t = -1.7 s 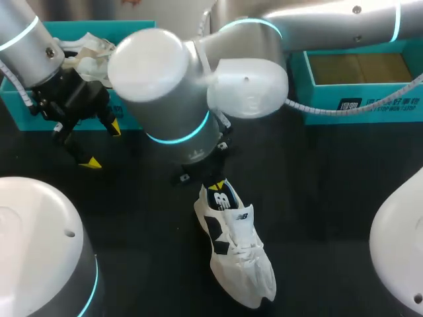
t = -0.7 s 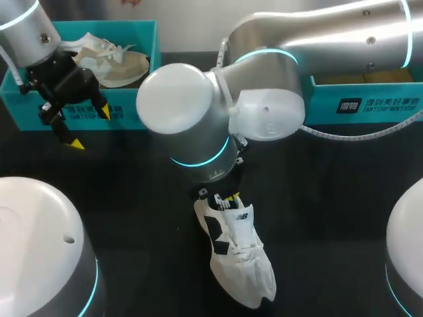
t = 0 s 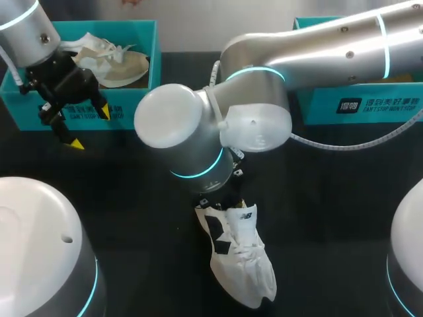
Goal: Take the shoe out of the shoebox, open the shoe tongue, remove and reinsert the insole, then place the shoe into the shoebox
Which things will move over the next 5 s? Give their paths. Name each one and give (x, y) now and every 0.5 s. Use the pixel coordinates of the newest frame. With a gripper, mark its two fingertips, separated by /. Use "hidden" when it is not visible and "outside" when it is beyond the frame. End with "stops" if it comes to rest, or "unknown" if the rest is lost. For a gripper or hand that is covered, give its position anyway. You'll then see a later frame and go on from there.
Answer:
robot's right gripper: (235, 210)/(235, 210) (235, 206)/(235, 206) (235, 211)/(235, 211) (229, 213)/(229, 213) (230, 202)/(230, 202) (230, 205)/(230, 205) (236, 215)/(236, 215) (234, 221)/(234, 221) (235, 222)/(235, 222) (234, 218)/(234, 218) (232, 209)/(232, 209)

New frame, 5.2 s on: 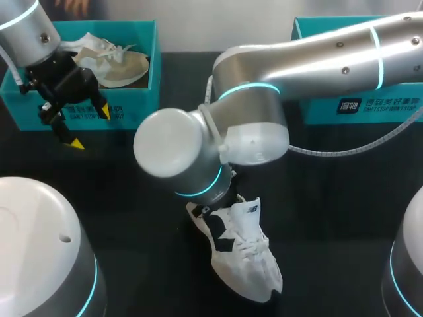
robot's right gripper: (232, 209)/(232, 209) (224, 216)/(224, 216) (227, 208)/(227, 208) (223, 217)/(223, 217) (224, 215)/(224, 215) (225, 207)/(225, 207) (226, 214)/(226, 214) (225, 227)/(235, 219) (213, 232)/(241, 209) (216, 239)/(246, 217) (226, 253)/(261, 230)

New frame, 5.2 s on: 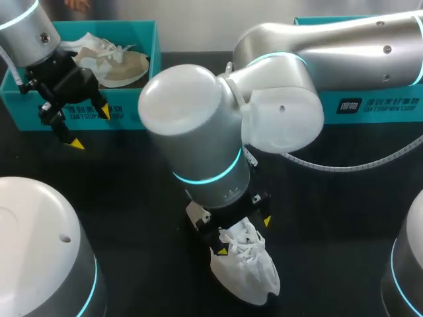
robot's right gripper: (227, 253)/(262, 229) (239, 246)/(252, 235) (234, 226)/(239, 221) (231, 221)/(234, 217) (228, 220)/(231, 215) (227, 210)/(231, 193) (213, 205)/(205, 167) (217, 196)/(203, 162) (206, 194)/(193, 164) (209, 200)/(196, 173) (211, 205)/(198, 178)

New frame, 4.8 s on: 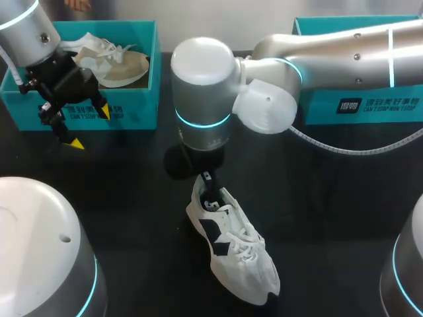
white sneaker with black patches: (235, 243) (233, 237) (234, 242) (229, 244) (235, 228) (257, 188) (277, 157) (310, 109) (323, 90) (375, 51) (386, 40)
robot's right gripper: (212, 204)/(199, 177) (208, 202)/(200, 185) (209, 207)/(199, 185) (202, 198)/(199, 192) (216, 179)/(215, 175) (237, 129)/(235, 124) (255, 113)/(253, 108) (299, 49)/(297, 44) (308, 43)/(306, 38) (353, 4)/outside outside

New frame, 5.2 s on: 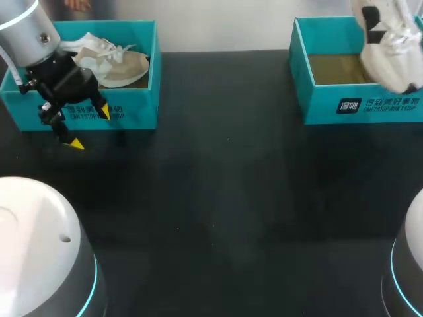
white sneaker with black patches: (392, 34) (410, 16) (406, 19) (399, 26) (391, 21) (387, 17) (380, 34) (378, 46) (377, 57) (378, 67) (375, 76)
robot's right gripper: outside outside outside outside outside outside outside outside outside outside (422, 79)/outside

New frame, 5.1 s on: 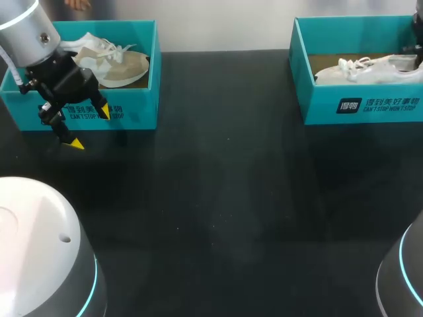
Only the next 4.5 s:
white sneaker with black patches: (375, 77) (374, 82) (373, 86) stops
robot's left gripper: (105, 124)/(83, 151) (105, 124)/(83, 151) (105, 124)/(83, 151) (105, 124)/(83, 151) (105, 124)/(83, 151) (105, 124)/(83, 151) (105, 124)/(83, 151) (98, 108)/(73, 134) (69, 70)/(37, 88) (76, 68)/(43, 81)
robot's right gripper: (422, 80)/outside (419, 88)/outside (416, 94)/(421, 93) (411, 94)/outside (402, 85)/outside (400, 67)/outside (400, 55)/outside stops

